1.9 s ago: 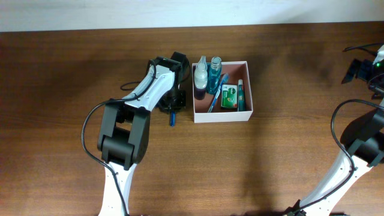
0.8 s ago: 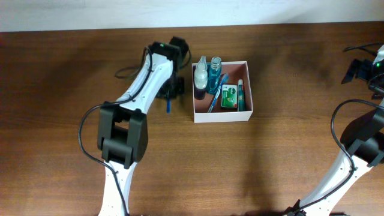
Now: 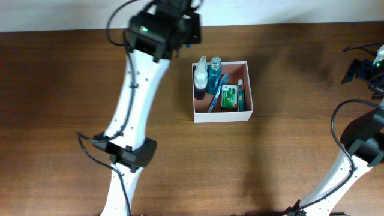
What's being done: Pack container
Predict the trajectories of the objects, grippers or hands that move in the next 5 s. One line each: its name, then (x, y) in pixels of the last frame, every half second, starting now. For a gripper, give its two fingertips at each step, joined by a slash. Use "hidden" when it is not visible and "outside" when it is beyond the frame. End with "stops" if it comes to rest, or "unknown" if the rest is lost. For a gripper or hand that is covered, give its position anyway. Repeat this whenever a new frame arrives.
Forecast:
blue razor: (193, 31) hidden hidden (236, 83) (234, 90) (230, 97) stops
robot's left gripper: (187, 28)/(190, 28) (230, 41)/(232, 42) (238, 62)/(240, 63) (235, 82)/(238, 83) (234, 88)/(237, 89) (229, 90)/(238, 95) (219, 69)/(246, 82) (207, 37)/(241, 52) (147, 15)/(183, 24) (97, 8)/outside (111, 28)/(151, 18)

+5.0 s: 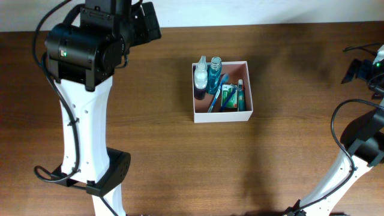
robot's left gripper: (111, 28)/(151, 18) (109, 32)/(151, 29) (99, 27)/(145, 42) (68, 34)/(120, 46) (87, 90)/(130, 99) (79, 125)/(118, 126) (73, 130)/(112, 128) (81, 131)/(116, 128) (94, 133)/(128, 133) (99, 137)/(131, 137) (99, 137)/(131, 137)

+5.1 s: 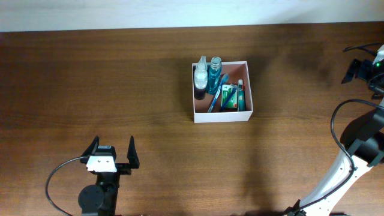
robot's right gripper: (343, 82)/(369, 96) (343, 82)/(369, 96) (343, 82)/(369, 96) (343, 82)/(369, 96) (346, 73)/(375, 86) (342, 55)/(383, 64) (327, 74)/(372, 78) (307, 98)/(352, 96) (290, 116)/(332, 109) (276, 131)/(315, 120) (268, 131)/(302, 121)

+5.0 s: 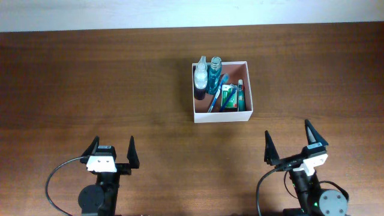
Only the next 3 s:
robot's right gripper: (268, 131)/(302, 121) (272, 128)/(306, 122) (268, 132)/(299, 128) stops

